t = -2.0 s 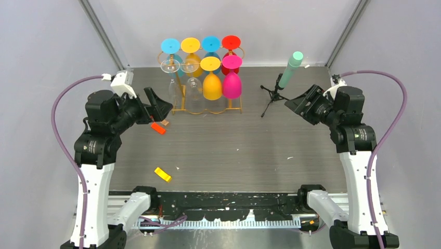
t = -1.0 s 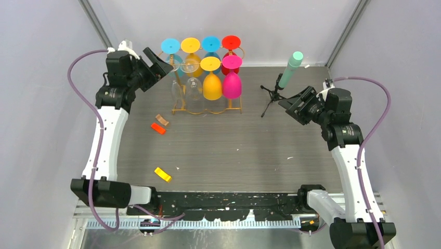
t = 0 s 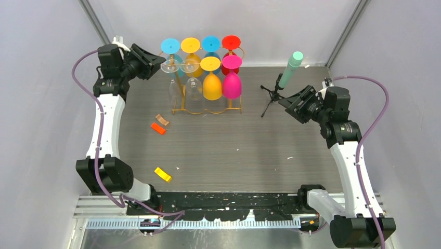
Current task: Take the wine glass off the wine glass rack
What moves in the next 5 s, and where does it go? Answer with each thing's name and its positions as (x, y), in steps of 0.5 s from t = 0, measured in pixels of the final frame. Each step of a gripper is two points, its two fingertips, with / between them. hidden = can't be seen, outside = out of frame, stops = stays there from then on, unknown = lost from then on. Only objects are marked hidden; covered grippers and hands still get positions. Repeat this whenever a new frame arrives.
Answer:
clear champagne flute: (173, 85) (172, 85) (172, 85) (171, 83) (171, 88) (185, 107) (206, 127) (211, 133) (209, 135) (207, 132) (218, 119)
robot's left gripper: (161, 65)/(164, 59) (162, 66)/(165, 61) (163, 64)/(163, 63) (162, 64)/(162, 63) (159, 64)/(159, 64) (171, 86)/(171, 85) (199, 105)/(199, 104) (206, 111)/(206, 110) (206, 110)/(206, 109) (204, 109)/(205, 104) (197, 121)/(205, 107)
robot's right gripper: (280, 102)/(286, 109) (281, 102)/(287, 109) (282, 104)/(288, 110) (283, 104)/(289, 111) (281, 103)/(289, 112) (248, 112)/(256, 116) (216, 127)/(225, 119) (209, 125)/(214, 118) (206, 123)/(208, 121) (207, 117)/(208, 117) (235, 98)/(235, 98)

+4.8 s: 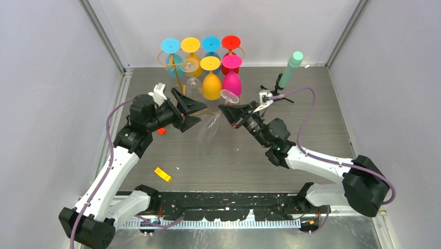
clear champagne flute: (214, 122) (225, 113) (227, 110) (225, 109) (223, 109) (210, 116) (182, 129) (159, 135) (152, 134) stops
robot's left gripper: (200, 119)/(206, 105) (197, 122)/(205, 111) (203, 118)/(206, 108) (205, 115)/(205, 108) (205, 110)/(205, 110) (204, 112)/(204, 112) (181, 126)/(181, 126) (161, 131)/(162, 131) (156, 130)/(157, 130) (149, 132)/(156, 131) (139, 116)/(159, 114)
robot's right gripper: (221, 105)/(222, 104) (250, 94)/(250, 94) (243, 99)/(244, 99) (240, 97)/(240, 97) (240, 98)/(239, 98) (238, 100)/(238, 109) (241, 112)/(248, 123) (249, 117)/(259, 127) (251, 117)/(261, 127) (251, 117)/(261, 127) (247, 114)/(259, 124)

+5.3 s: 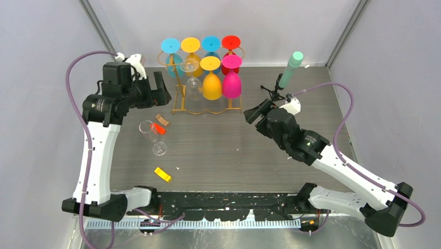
robot's left gripper: (148, 99)/(171, 96) (176, 72)/(182, 66) (175, 70)/(182, 58) (180, 68)/(186, 60) (186, 68)/(189, 64) (185, 72)/(189, 66) (182, 73)/(185, 67) (184, 66)/(184, 65) (184, 66)/(184, 65) (183, 64)/(183, 63) (184, 71)/(184, 71)
robot's right gripper: (246, 112)/(259, 122) (248, 116)/(255, 121) (255, 117)/(260, 120) (251, 116)/(251, 116) (249, 117)/(249, 118) (248, 119)/(248, 119) (247, 121)/(247, 121) (248, 121)/(248, 121) (249, 120)/(249, 120) (249, 120)/(250, 120) (241, 119)/(249, 121)

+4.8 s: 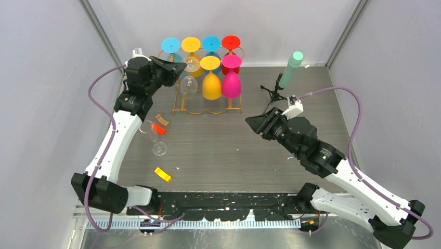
clear wine glass: (189, 80) (192, 96) (203, 118) (206, 125) (205, 128) (208, 119) (208, 112) (203, 107) (200, 102) (199, 100) (198, 98)
robot's left gripper: (184, 65)/(185, 64) (186, 83)/(186, 82) (194, 102)/(194, 102) (196, 107)/(196, 107) (196, 109)/(196, 108) (194, 117)/(194, 103) (185, 121)/(187, 108) (189, 121)/(187, 106) (189, 111)/(187, 107) (184, 102)/(184, 102) (184, 99)/(184, 98)
robot's right gripper: (247, 119)/(252, 121) (233, 120)/(243, 119) (217, 125)/(224, 117) (204, 123)/(207, 114) (199, 121)/(199, 119) (200, 113)/(200, 112) (216, 91)/(217, 91) (212, 86)/(212, 86) (207, 86)/(207, 86) (208, 86)/(208, 86) (204, 94)/(206, 94)

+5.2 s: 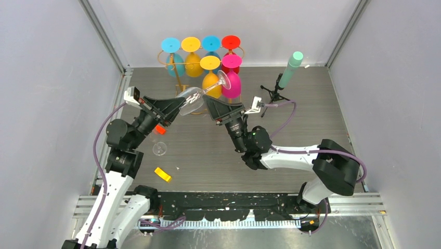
clear wine glass: (197, 97) (193, 108) (187, 132) (182, 136) (179, 138) stops
robot's left gripper: (184, 98)/(184, 98) (184, 106)/(184, 105) (183, 128)/(183, 128) (187, 129)/(188, 129) (183, 135)/(184, 135) (182, 137)/(183, 137) (176, 134)/(184, 135) (158, 119)/(181, 120) (162, 112)/(184, 112) stops
robot's right gripper: (204, 96)/(207, 96) (215, 116)/(220, 114) (225, 121)/(238, 122) (237, 124)/(251, 127) (241, 124)/(256, 127) (240, 125)/(255, 128) (236, 126)/(252, 129) (236, 115)/(249, 119) (231, 90)/(238, 97) (233, 70)/(238, 76) (238, 61)/(243, 67)

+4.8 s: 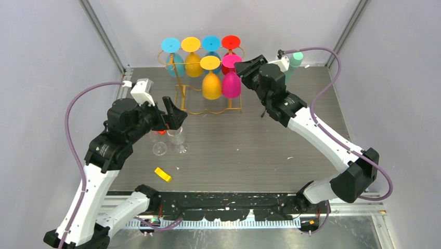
pink wine glass: (232, 79) (232, 79) (232, 79) (233, 78) (238, 77) (237, 78) (233, 80) (231, 84) (229, 92) (225, 93) (221, 93)
robot's left gripper: (165, 113)/(186, 113) (166, 113)/(186, 113) (165, 113)/(186, 113) (164, 113)/(185, 113) (164, 114)/(184, 113) (164, 114)/(184, 113) (163, 114)/(184, 113) (174, 116)/(192, 113) (208, 107)/(214, 98) (212, 100)/(211, 92) (205, 92)/(205, 92)
robot's right gripper: (237, 64)/(242, 70) (238, 59)/(244, 64) (237, 62)/(240, 65) (236, 61)/(238, 63) (237, 58)/(237, 58) (237, 60)/(237, 60) (233, 62)/(233, 62) (238, 67)/(238, 68) (245, 78)/(245, 78) (246, 78)/(246, 78) (251, 79)/(251, 80)

